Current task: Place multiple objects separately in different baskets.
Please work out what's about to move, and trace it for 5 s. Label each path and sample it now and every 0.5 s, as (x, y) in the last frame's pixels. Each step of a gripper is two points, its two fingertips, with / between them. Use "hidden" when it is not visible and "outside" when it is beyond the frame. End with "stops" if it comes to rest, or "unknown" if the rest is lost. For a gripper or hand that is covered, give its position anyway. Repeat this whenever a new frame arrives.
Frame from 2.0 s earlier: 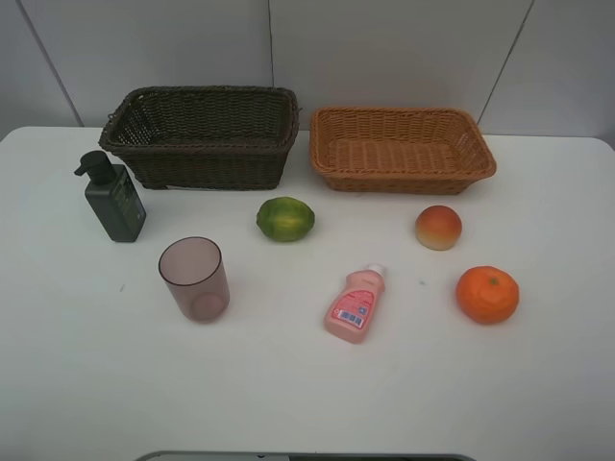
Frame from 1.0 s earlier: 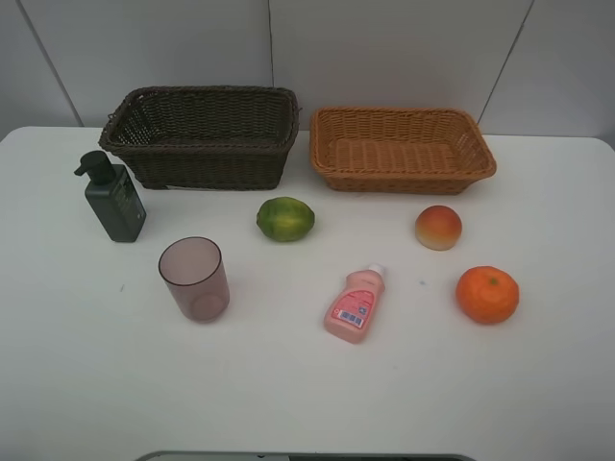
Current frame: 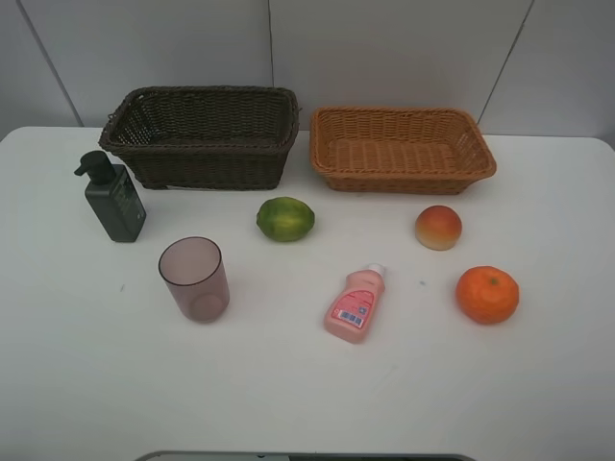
black robot gripper: outside outside outside (501, 181)/(574, 182) (440, 199)/(509, 197) (418, 209)/(483, 202) (412, 216)/(476, 211) (410, 224)/(472, 221) (409, 232)/(469, 231) (412, 236)/(468, 234) (417, 237)/(467, 234)

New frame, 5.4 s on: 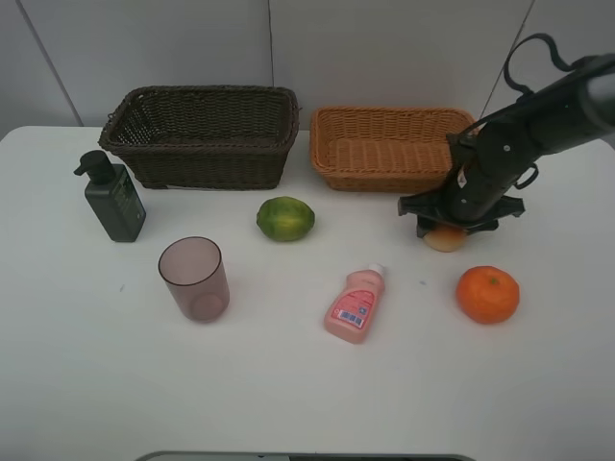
red-yellow peach: (445, 230) (463, 198) (443, 139) (413, 124) (403, 131) (398, 141) (393, 150) stops
black robot gripper: (421, 237)/(467, 234) (434, 209)/(487, 200) (416, 150)/(467, 141) (391, 136)/(435, 128) (385, 140)/(435, 131) (384, 145)/(443, 134) (384, 151)/(451, 137) (419, 217)/(494, 196) (449, 284)/(528, 263) (455, 303)/(534, 287) (456, 308)/(534, 298)

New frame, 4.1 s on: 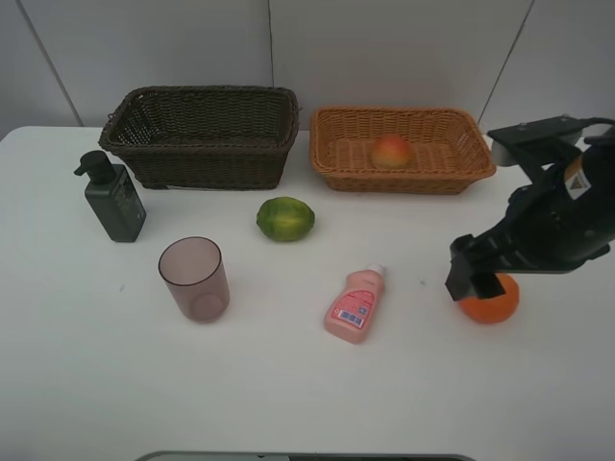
orange: (487, 294) (487, 294) (487, 294) (487, 294) (487, 294) (486, 294) (484, 294) (482, 294) (480, 283) (485, 229) (456, 142)
black robot gripper: (455, 299)/(534, 279) (455, 304)/(534, 289) (456, 309)/(533, 300) (450, 295)/(526, 291) (450, 289)/(525, 287) (446, 298)/(518, 295) (448, 305)/(513, 303) (450, 310)/(510, 307) (447, 299)/(508, 296) (451, 249)/(514, 243) (425, 160)/(484, 154)

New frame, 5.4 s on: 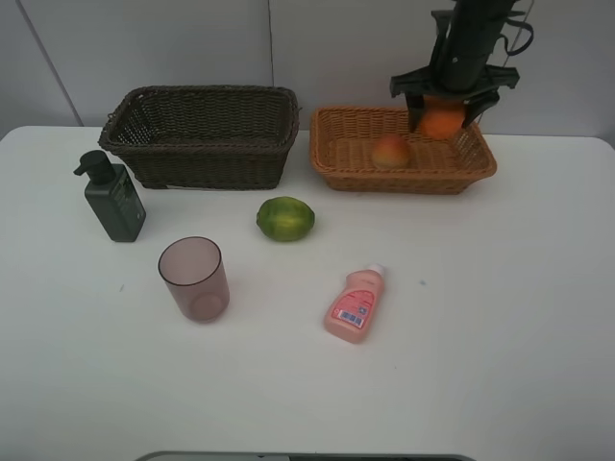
orange: (440, 116) (446, 136) (445, 143) (445, 148) stops
black robot gripper: (413, 131)/(464, 127) (419, 147)/(467, 145) (418, 154)/(466, 154) (402, 137)/(457, 133) (335, 148)/(388, 132) (272, 203)/(298, 179) (275, 224)/(296, 200) (271, 238)/(293, 213) (273, 248)/(293, 221) stops

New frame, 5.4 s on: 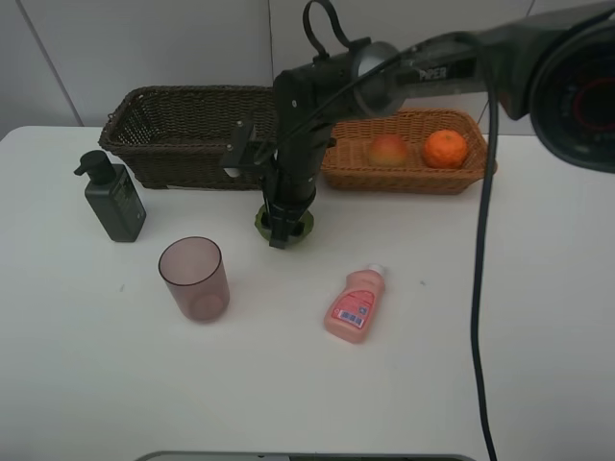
green lime: (284, 221) (284, 187) (343, 154) (344, 149) (346, 144) (347, 139) stops
black robot gripper: (278, 248)/(293, 221) (262, 205)/(303, 181) (317, 165)/(367, 148) (321, 156)/(372, 145) (325, 147)/(377, 142) (329, 138)/(382, 138) (347, 124)/(408, 116) (364, 134)/(432, 121) (381, 189)/(449, 176) (383, 232)/(453, 224) (342, 244)/(415, 251)

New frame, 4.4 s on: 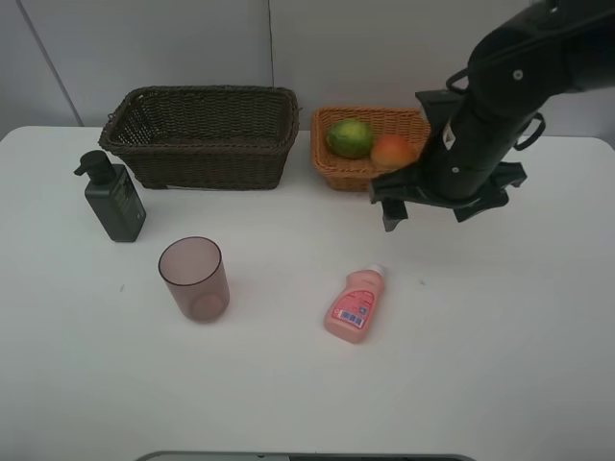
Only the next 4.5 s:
pink bottle with white cap: (356, 303) (356, 303) (356, 303) (356, 303) (356, 303) (362, 306) (362, 306) (350, 261) (309, 166) (255, 90)
black robot gripper: (388, 230)/(458, 221) (345, 241)/(418, 246) (329, 281)/(402, 291) (324, 295)/(395, 307) (327, 302)/(394, 312) (340, 305)/(384, 311) (340, 305)/(383, 311) (325, 266)/(371, 260) (286, 171)/(330, 160) (235, 101)/(278, 93)

